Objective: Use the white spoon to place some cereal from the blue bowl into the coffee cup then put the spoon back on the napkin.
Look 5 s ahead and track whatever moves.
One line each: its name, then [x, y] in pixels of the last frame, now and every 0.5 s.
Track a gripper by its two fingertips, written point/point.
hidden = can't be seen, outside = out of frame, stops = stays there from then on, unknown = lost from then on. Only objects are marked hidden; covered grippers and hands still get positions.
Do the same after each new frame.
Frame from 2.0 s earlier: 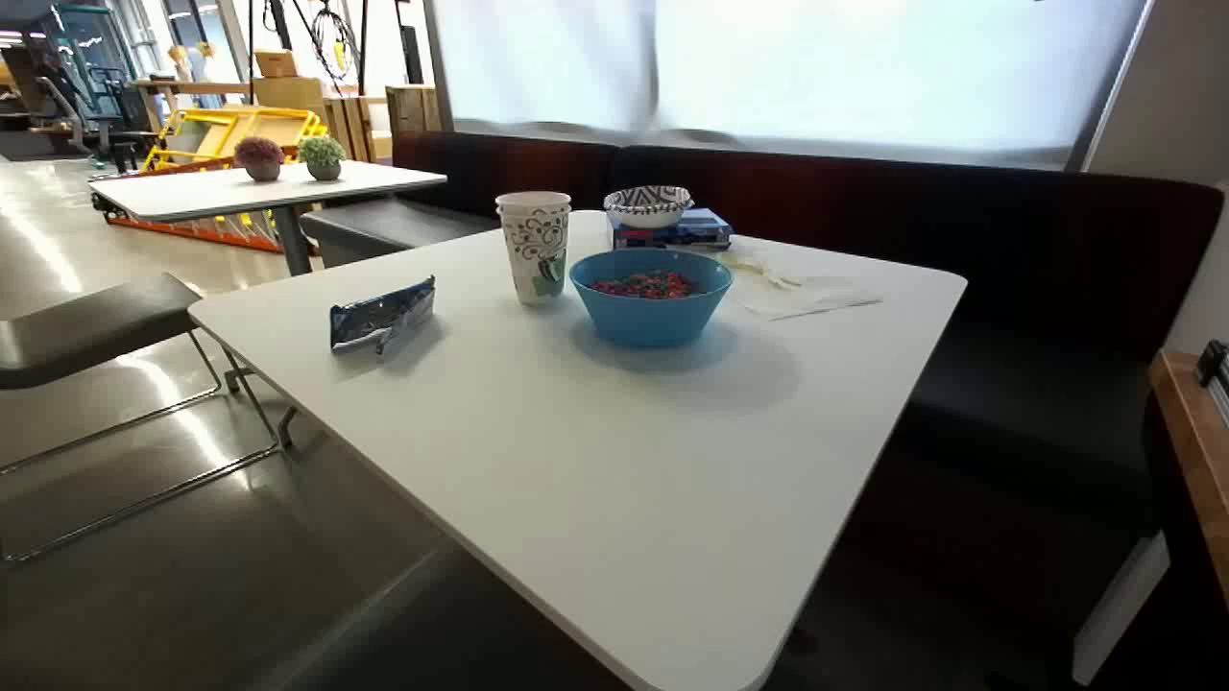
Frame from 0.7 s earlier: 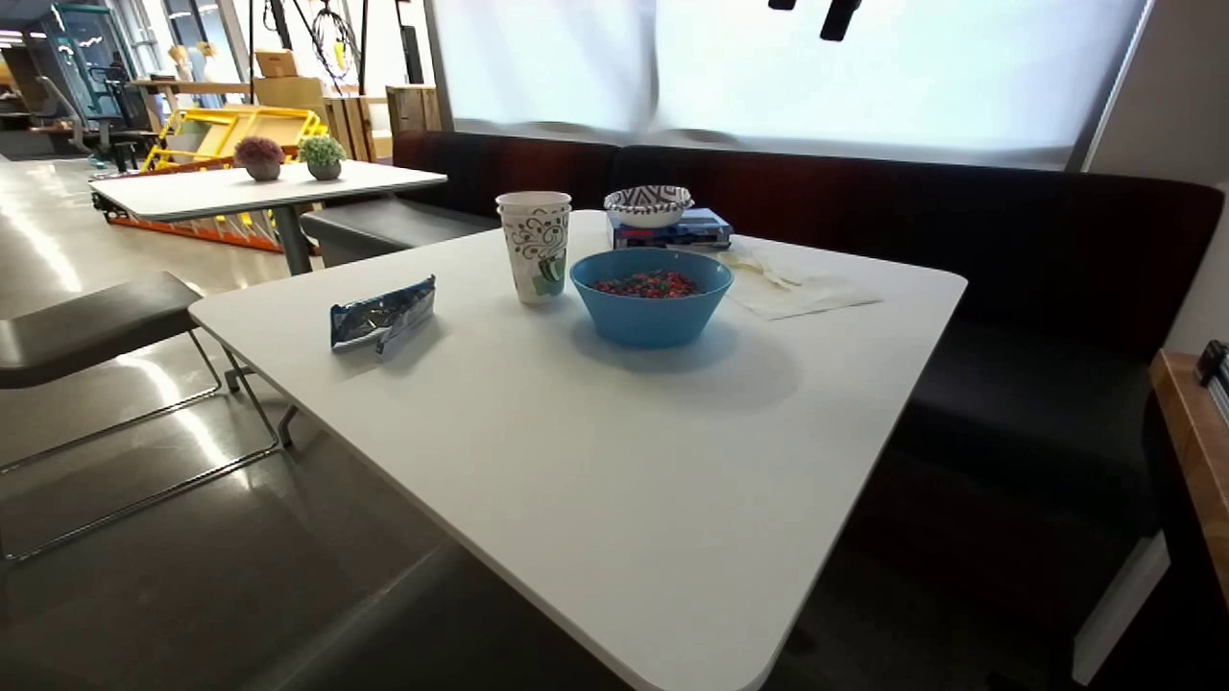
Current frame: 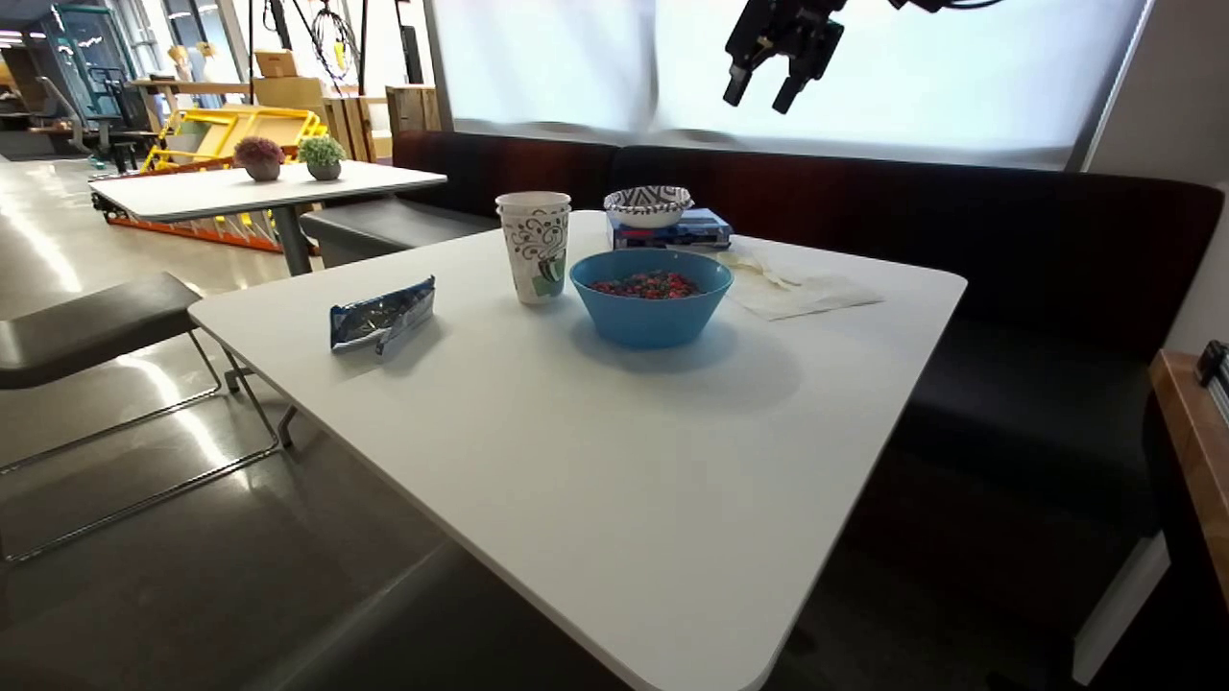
gripper: [776, 112]/[732, 106] [805, 191]/[754, 191] [795, 202]/[742, 199] [787, 203]/[734, 199] [797, 237]/[743, 233] [779, 249]/[746, 247] [774, 252]/[741, 250] [763, 256]/[742, 254] [757, 248]/[751, 247] [746, 245]/[739, 246] [716, 257]/[711, 258]

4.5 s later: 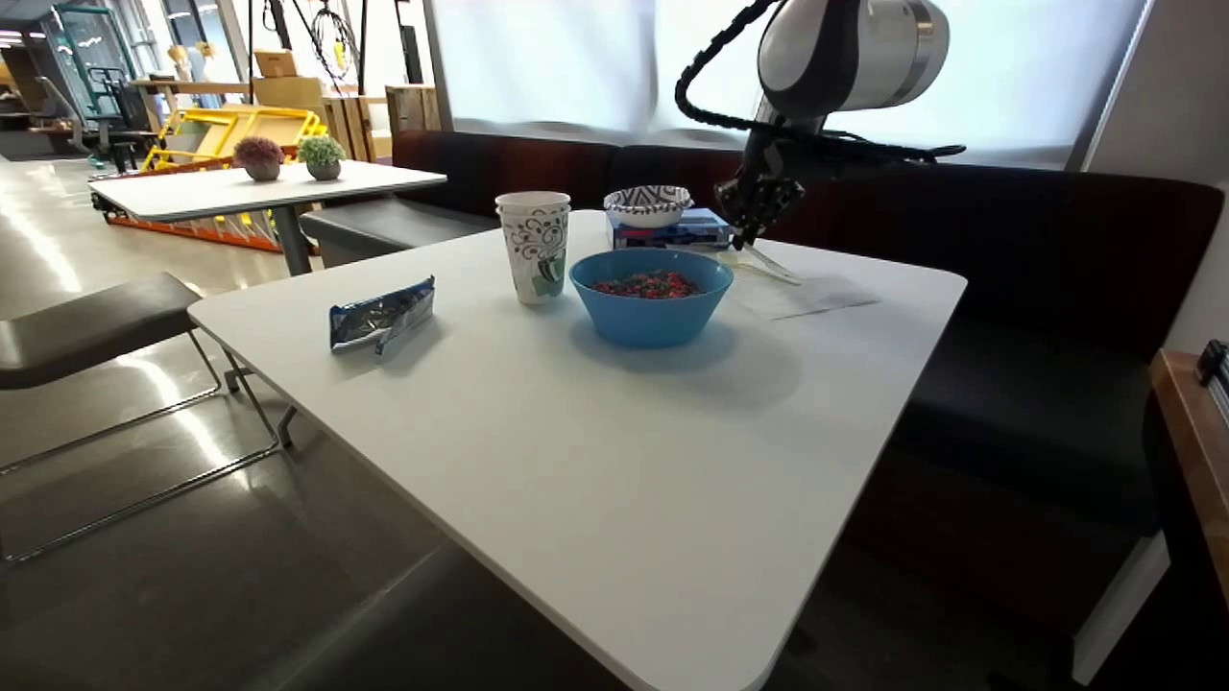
white plastic spoon: [761, 265] [761, 268] [761, 271] [761, 271] [761, 271] [761, 271] [761, 271] [762, 269] [767, 261] [777, 256] [803, 261]
gripper: [744, 247]/[738, 248] [716, 256]/[709, 258] [754, 236]/[726, 246] [766, 221]/[733, 236] [787, 235]/[753, 250] [781, 262]/[748, 275] [761, 260]/[739, 268] [757, 264]/[742, 270] [752, 266]/[746, 268] [769, 249]/[764, 251] [827, 258]/[825, 262]

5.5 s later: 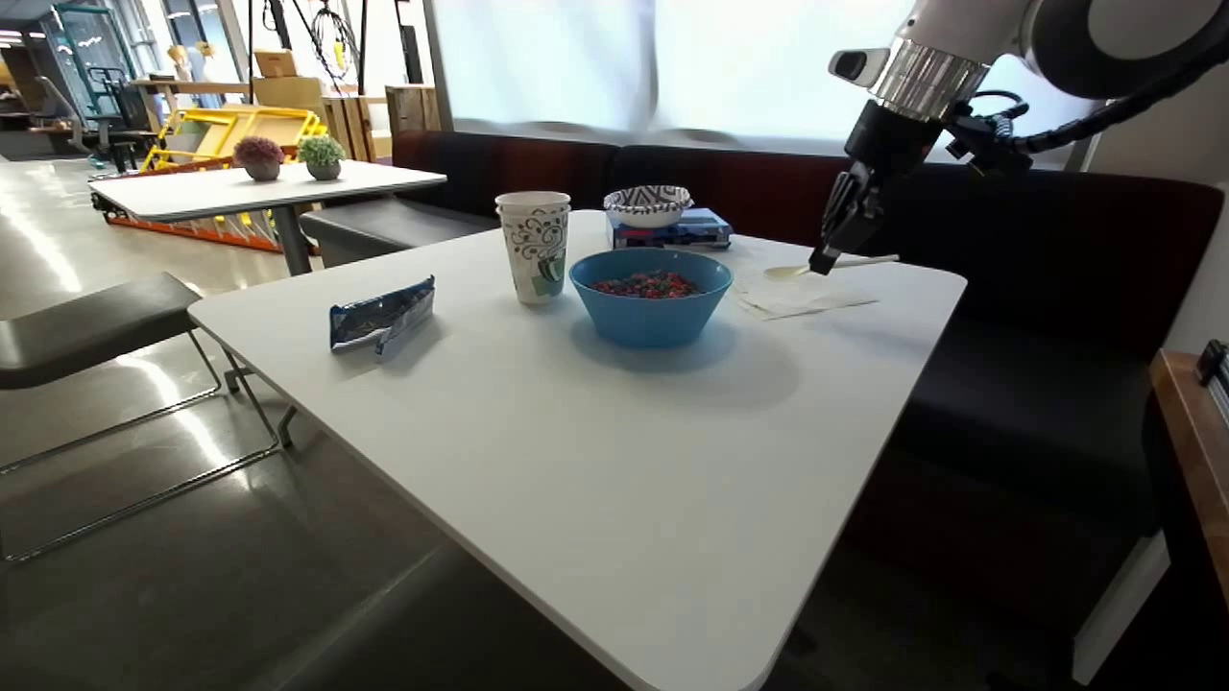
white plastic spoon: [828, 265] [819, 258] [783, 209] [764, 193] [749, 182] [737, 187] [723, 194] [709, 219] [692, 248] [678, 258] [675, 260]
gripper: [816, 268]/[817, 273] [808, 261]/[809, 266] [774, 209]/[776, 215] [743, 194]/[747, 202] [740, 185]/[744, 195] [733, 186]/[737, 196] [715, 194]/[720, 203] [703, 216]/[707, 223] [682, 255]/[685, 262] [667, 262]/[670, 269] [657, 275]/[661, 282]

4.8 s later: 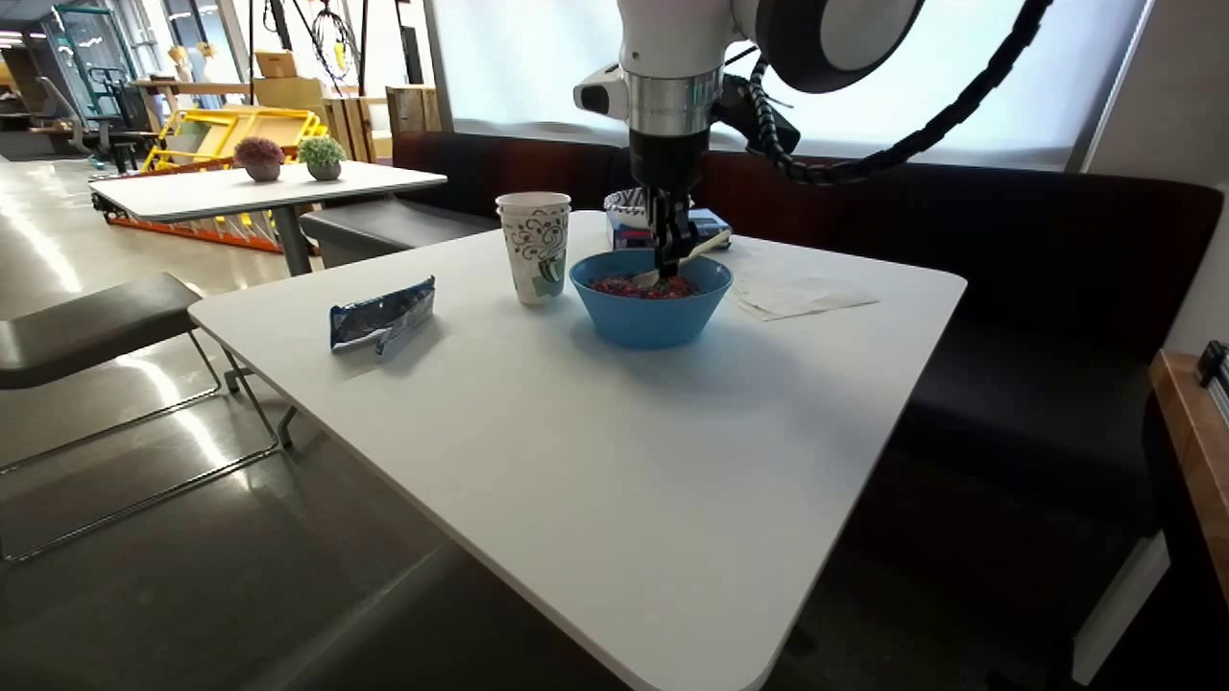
white plastic spoon: [676, 261] [674, 259] [672, 257] [670, 255] [669, 251] [655, 232] [636, 197] [615, 175] [600, 165] [592, 173] [587, 178]
spoonful of colorful cereal: [638, 284] [635, 281] [632, 278] [630, 274] [630, 267] [618, 242] [595, 202] [572, 173] [557, 159] [552, 168] [549, 173]
gripper: [662, 267]/[666, 274] [658, 282]/[661, 287] [656, 276]/[659, 281] [656, 260]/[661, 263] [662, 259]/[667, 262] [653, 238]/[659, 241] [630, 200]/[634, 202] [610, 174]/[612, 176] [590, 161]/[589, 164] [587, 178]/[583, 180] [580, 180]/[576, 183]

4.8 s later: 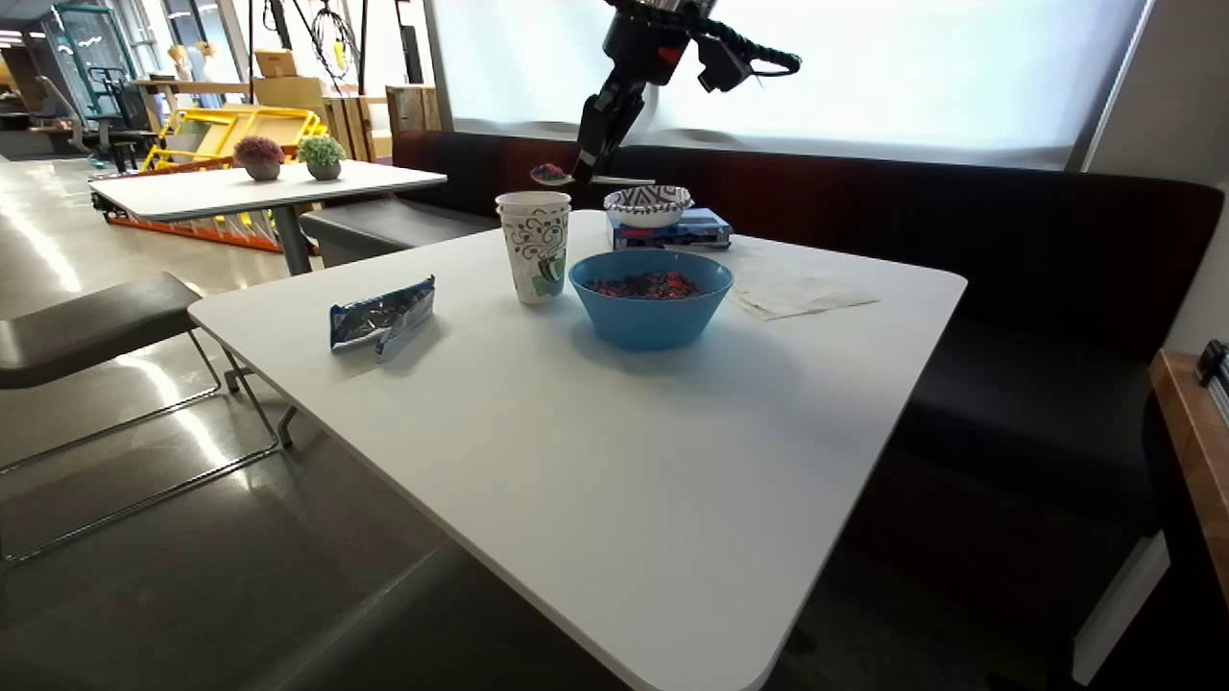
white plastic spoon: [588, 178] [587, 177] [586, 175] [583, 172] [580, 169] [581, 166] [582, 163] [579, 148] [577, 133] [576, 118] [602, 101]
gripper: [583, 180]/[580, 183] [581, 179]/[577, 183] [581, 174]/[578, 179] [572, 171]/[570, 177] [574, 170]/[573, 177] [573, 168]/[574, 176] [574, 160]/[575, 169] [569, 138]/[572, 147] [564, 129]/[567, 139] [563, 113]/[567, 125] [583, 117]/[585, 128]

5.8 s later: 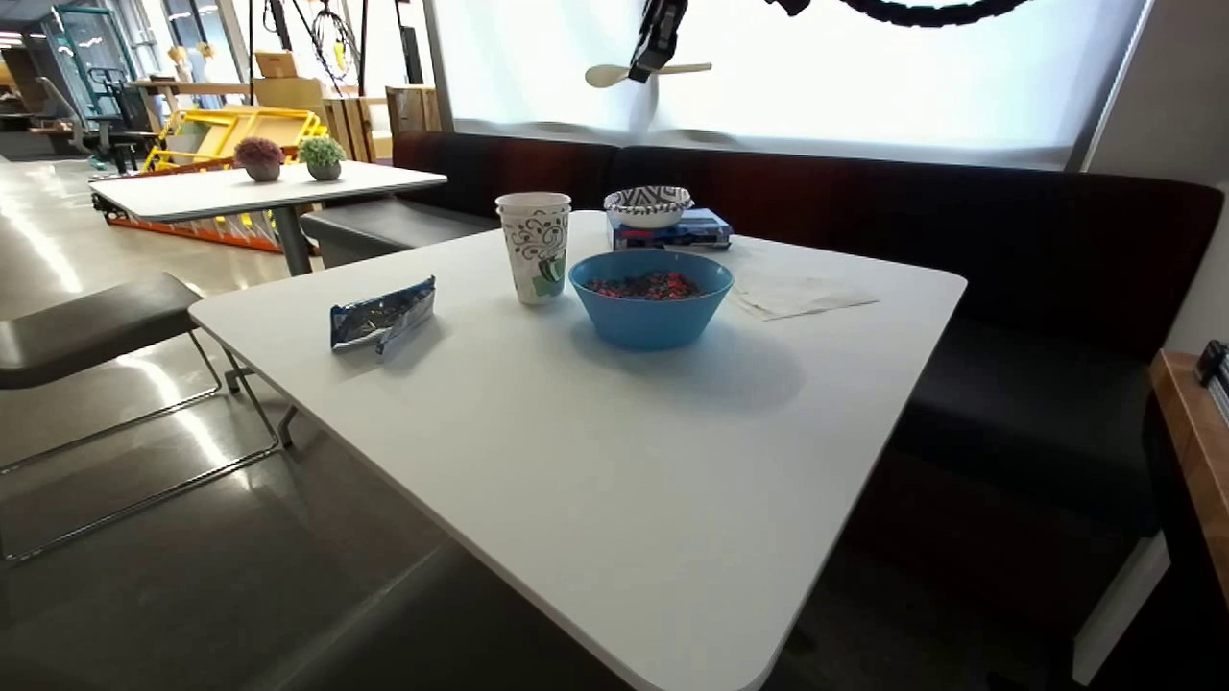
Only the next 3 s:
white plastic spoon: [643, 73] [720, 104] [724, 106] [746, 123] [768, 154] [784, 211] [789, 240]
gripper: [636, 70]/[635, 78] [720, 109]/[719, 115] [716, 104]/[715, 110] [730, 112]/[729, 118] [767, 151]/[765, 156] [778, 213]/[776, 217] [786, 251]/[784, 255]

